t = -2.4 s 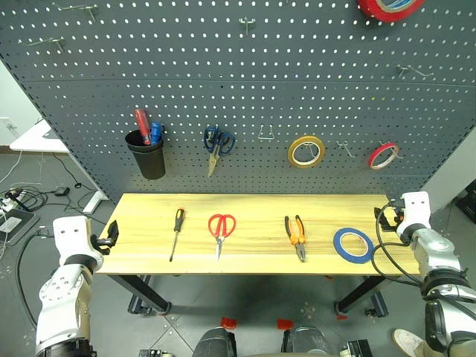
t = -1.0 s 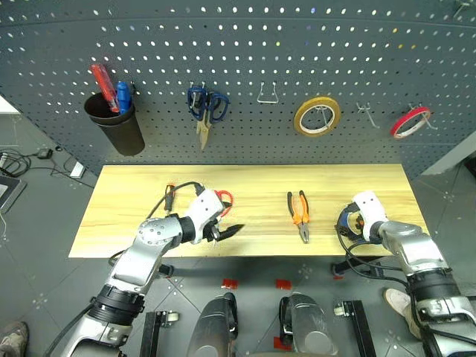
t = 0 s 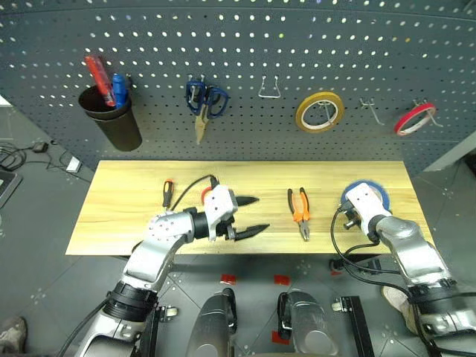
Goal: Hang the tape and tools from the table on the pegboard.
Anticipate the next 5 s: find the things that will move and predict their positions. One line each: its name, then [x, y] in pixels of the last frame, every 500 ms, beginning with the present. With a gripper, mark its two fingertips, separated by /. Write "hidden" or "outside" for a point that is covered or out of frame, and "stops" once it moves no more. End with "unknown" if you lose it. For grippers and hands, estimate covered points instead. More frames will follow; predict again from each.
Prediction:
blue tape roll: [365, 199] [375, 132] [364, 120] [360, 120] [359, 118] [356, 117] [354, 117] [355, 118] [355, 118] [358, 117] [360, 117]
orange and black pliers: [300, 213] [299, 212] [298, 213] [298, 212] [297, 211] [295, 203] [293, 183] [247, 63] [245, 34] [252, 46] [264, 64]
left gripper: [260, 199]/[271, 225] [272, 154]/[287, 180] [263, 159]/[278, 184] [228, 196]/[237, 222] [215, 212]/[222, 239] [214, 206]/[223, 234] [206, 196]/[219, 221] [184, 165]/[205, 183] [187, 146]/[209, 162] [192, 144]/[214, 160] [190, 149]/[213, 164]
right gripper: [353, 215]/[361, 210] [353, 154]/[362, 150] [332, 150]/[366, 144] [303, 188]/[335, 184] [288, 211]/[312, 208] [289, 207]/[303, 205] [290, 187]/[300, 184] [242, 79]/[255, 76] [239, 52]/[253, 49] [247, 65]/[260, 62] [254, 82]/[274, 79]

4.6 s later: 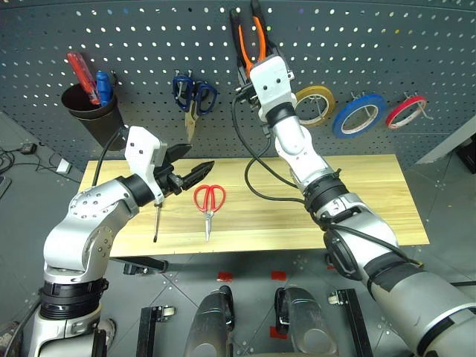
blue tape roll: [359, 116] [361, 118] [364, 118] [362, 118] [361, 118] [358, 118] [352, 118] [350, 118] stops
orange and black pliers: [254, 51] [267, 67] [271, 74] [269, 74] [268, 75] [266, 76] [260, 76] [258, 78] stops
red-handled scissors: [209, 208] [212, 206] [214, 206] [213, 206] [214, 206] [213, 209] [206, 194] [200, 154] [195, 130] [191, 125] [191, 115]
left gripper: [193, 146]/[215, 161] [190, 150]/[212, 164] [173, 189]/[206, 195] [187, 206]/[216, 207] [200, 218]/[221, 216] [204, 219]/[210, 218] [198, 205]/[203, 205] [190, 170]/[196, 171] [186, 148]/[191, 149] [182, 152]/[191, 153] [144, 193]/[179, 192]
right gripper: [249, 70]/[262, 67] [255, 86]/[277, 82] [257, 156]/[293, 152] [250, 188]/[278, 176] [246, 210]/[268, 192] [244, 216]/[264, 195] [239, 225]/[257, 197] [235, 212]/[254, 182] [227, 189]/[249, 159] [215, 177]/[240, 146] [206, 192]/[231, 161]

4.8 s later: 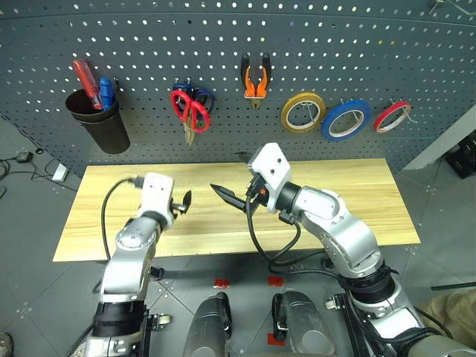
blue tape roll: [346, 120] [349, 120] [353, 112] [357, 104] [349, 105] [336, 117] [323, 129] [309, 131] [301, 132] [298, 135] [304, 142]
orange and black pliers: [255, 81] [260, 80] [258, 69] [257, 59] [249, 62] [244, 79] [238, 96] [224, 101] [218, 105] [216, 108] [226, 115]
red-handled scissors: [190, 116] [193, 115] [187, 107] [180, 100] [174, 104] [175, 117] [175, 130] [166, 136] [160, 139] [160, 142] [172, 147]
black and orange screwdriver: hidden [158, 208] [154, 205] [150, 202] [134, 182] [107, 126] [80, 71] [76, 84] [73, 118] [74, 140] [93, 142]
left gripper: [155, 190]/[190, 190] [129, 196]/[162, 196] [133, 194]/[159, 193] [137, 192]/[157, 191] [132, 171]/[141, 171] [105, 114]/[113, 114] [77, 57]/[86, 57] [58, 61]/[75, 58] [29, 75]/[59, 67] [13, 100]/[56, 88] [49, 151]/[90, 144]
right gripper: [210, 184]/[236, 153] [201, 205]/[223, 173] [199, 209]/[222, 177] [198, 213]/[220, 181] [197, 204]/[219, 170] [191, 183]/[217, 149] [186, 161]/[215, 128] [182, 159]/[210, 125] [180, 159]/[209, 126] [187, 162]/[216, 132] [230, 174]/[260, 157]

